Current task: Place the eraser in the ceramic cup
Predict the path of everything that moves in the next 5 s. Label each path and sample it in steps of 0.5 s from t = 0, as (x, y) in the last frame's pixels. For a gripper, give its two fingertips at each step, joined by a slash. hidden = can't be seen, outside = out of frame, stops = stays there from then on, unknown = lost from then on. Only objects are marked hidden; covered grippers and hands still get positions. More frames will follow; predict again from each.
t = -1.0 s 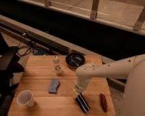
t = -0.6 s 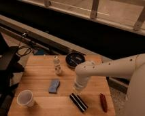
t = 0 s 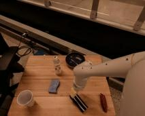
black striped eraser: (79, 102) (79, 102) (79, 102) (78, 103) (78, 104) (71, 97) (65, 90) (58, 83) (51, 76) (44, 79) (36, 81)
robot's right gripper: (72, 97)/(81, 90) (72, 97)/(81, 89) (73, 101)/(82, 94) (74, 102)/(81, 97) (76, 100)/(77, 100) (76, 99)/(76, 99) (64, 84)/(65, 83) (56, 76)/(56, 75) (50, 73)/(51, 73) (44, 74)/(45, 73) (24, 80)/(24, 79)

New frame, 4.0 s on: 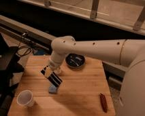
black striped eraser: (51, 76) (44, 79) (36, 81) (28, 83) (21, 85) (19, 86) (17, 90) (15, 91) (18, 90) (22, 91) (25, 98)
robot's right gripper: (50, 73)/(51, 73) (44, 74)/(45, 73) (24, 80)/(24, 79) (19, 81)/(19, 81) (16, 83)/(17, 82) (15, 83)/(16, 82) (14, 87)/(15, 86) (12, 88)/(12, 87) (12, 91)/(15, 82) (17, 97)/(23, 80) (18, 96)/(23, 81)

